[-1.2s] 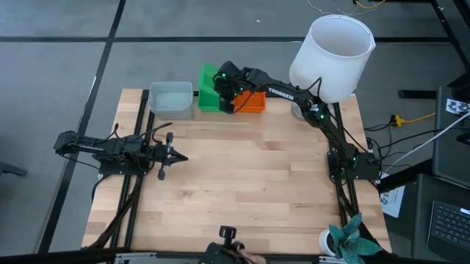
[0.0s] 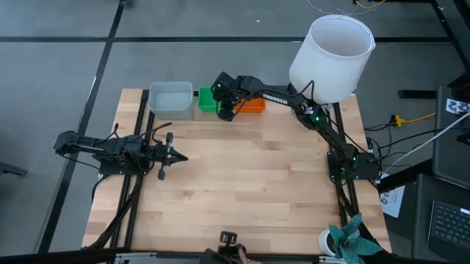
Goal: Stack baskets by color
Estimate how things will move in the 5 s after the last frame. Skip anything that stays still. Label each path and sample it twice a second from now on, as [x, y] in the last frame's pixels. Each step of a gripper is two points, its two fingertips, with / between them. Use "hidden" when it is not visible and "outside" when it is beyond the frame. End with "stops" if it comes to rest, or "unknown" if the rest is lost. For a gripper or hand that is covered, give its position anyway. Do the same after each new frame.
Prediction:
robot's right gripper: [223, 107]/[224, 103] [227, 120]/[228, 116] [229, 145]/[229, 141] [255, 154]/[255, 150] [280, 168]/[279, 163] [289, 173]/[288, 168] [292, 161]/[292, 156] [293, 153]/[293, 148] stops

